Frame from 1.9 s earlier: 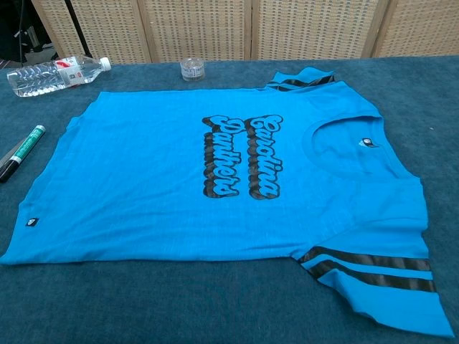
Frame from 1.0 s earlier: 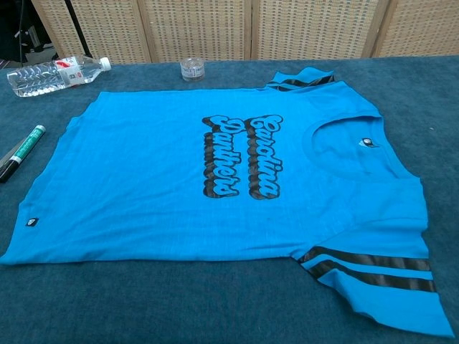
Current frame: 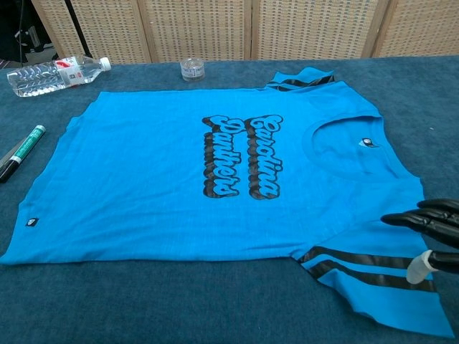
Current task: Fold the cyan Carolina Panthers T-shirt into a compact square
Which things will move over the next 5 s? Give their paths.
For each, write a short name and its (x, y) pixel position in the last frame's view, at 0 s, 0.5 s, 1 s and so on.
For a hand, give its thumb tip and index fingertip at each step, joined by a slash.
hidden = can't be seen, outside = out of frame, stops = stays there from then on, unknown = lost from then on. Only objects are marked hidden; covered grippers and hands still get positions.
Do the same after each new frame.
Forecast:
right robot hand: (458, 330)/(412, 280) (458, 340)/(399, 289) (458, 340)/(401, 293) (457, 336)/(403, 294) (450, 332)/(399, 291) (439, 328)/(401, 297) (426, 317)/(402, 301) (430, 309)/(412, 304) (437, 299)/(430, 298) (444, 262)/(438, 260) (453, 234)/(448, 230)

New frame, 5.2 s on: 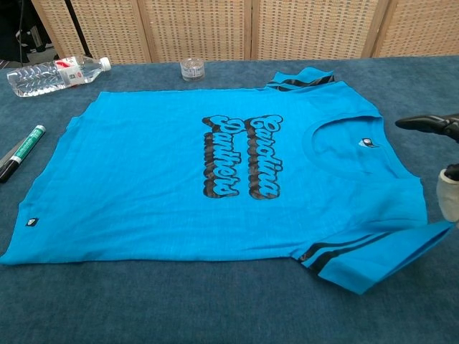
cyan Carolina Panthers T-shirt: (238, 181) (238, 181) (238, 181) (238, 181) (238, 180) (238, 180) (237, 181) (236, 192) (231, 214) (229, 226) (228, 234)
left robot hand: outside (0, 265)/(14, 231) (5, 269)/(20, 239) (12, 271)/(24, 246) (13, 260)/(24, 243) (9, 250)/(17, 244) (2, 251)/(5, 244) (0, 265)/(1, 258) (0, 296)/(0, 289) outside outside
right robot hand: (458, 225)/(452, 220) (458, 221)/(455, 216) (458, 218)/(457, 213) (458, 218)/(457, 213) (458, 219)/(456, 214) (458, 233)/(457, 228) (458, 269)/(458, 263) (458, 319)/(458, 312) (458, 343)/(458, 343) stops

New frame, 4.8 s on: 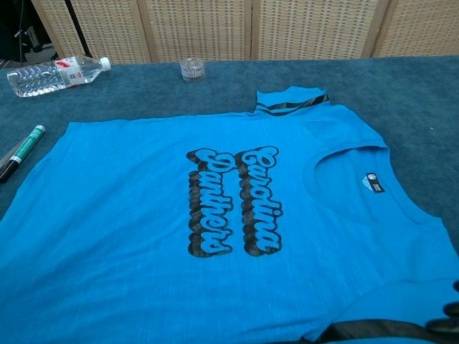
cyan Carolina Panthers T-shirt: (228, 233) (228, 235) (228, 236) (229, 229) (230, 199) (229, 176) (227, 164) (221, 157) (216, 152) (212, 150) (211, 153)
left robot hand: outside outside outside outside outside (12, 112)/(20, 106) (38, 97)/(46, 91) (51, 96)/(57, 89) (52, 100)/(58, 91) (55, 109)/(62, 90) (57, 117)/(68, 82)
right robot hand: (458, 343)/(458, 343) (458, 343)/(458, 343) (458, 343)/(458, 343) (458, 294)/(458, 287) (458, 165)/(458, 158) (443, 66)/(441, 60) (395, 39)/(391, 35) (362, 31)/(359, 28) (346, 36)/(343, 33) (333, 48)/(331, 44) (324, 57)/(322, 54)

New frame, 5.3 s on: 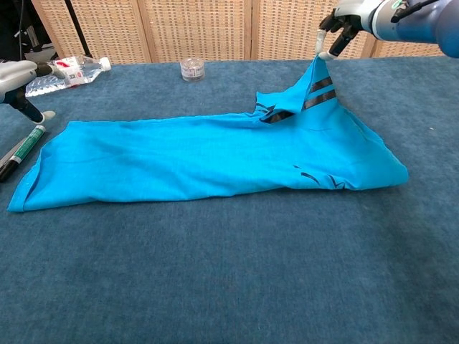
left robot hand: (53, 114)/(64, 77) (49, 109)/(60, 71) (45, 105)/(60, 65) (25, 120)/(47, 76) (1, 156)/(27, 105) (0, 194)/(19, 139) (8, 213)/(35, 161) (16, 214)/(48, 169) (20, 213)/(51, 174) (21, 215)/(51, 176) (26, 210)/(55, 169)
right robot hand: (321, 55)/(318, 52) (321, 55)/(320, 9) (343, 54)/(337, 3) (374, 68)/(358, 9) outside outside outside outside outside outside outside

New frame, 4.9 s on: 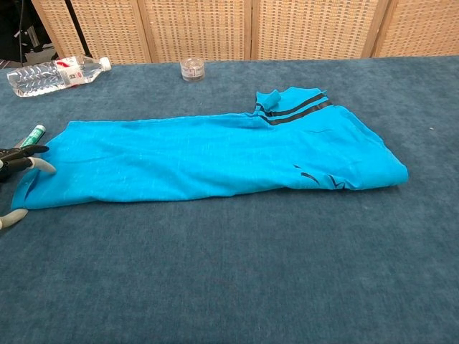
cyan Carolina Panthers T-shirt: (210, 154) (210, 154) (209, 155) (208, 154) (198, 155) (182, 157) (150, 160) (116, 164) (103, 168) (110, 167) (128, 164)
left robot hand: (26, 211)/(54, 171) (29, 202)/(57, 162) (30, 200)/(38, 192) (25, 195)/(32, 187) outside outside outside outside outside outside outside

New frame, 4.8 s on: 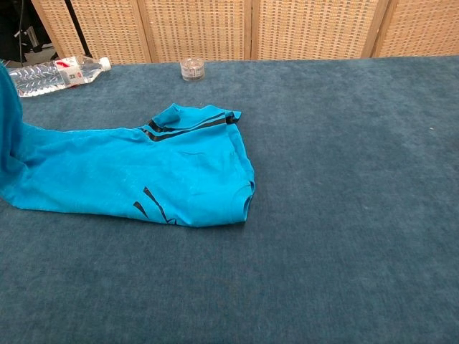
cyan Carolina Panthers T-shirt: (118, 165) (142, 163) (151, 167) (158, 169) stops
green marker with black cap: hidden (15, 141) (27, 131) (30, 124) (30, 124) (30, 124) hidden (30, 124) stops
left robot hand: outside (93, 74)/(105, 71) (156, 113)/(173, 108) (209, 166)/(224, 166) (209, 176)/(256, 129) (174, 175)/(234, 107) (130, 171)/(172, 128) (118, 181)/(153, 150) (122, 191)/(154, 159) (131, 192)/(161, 161) (131, 189)/(157, 166)

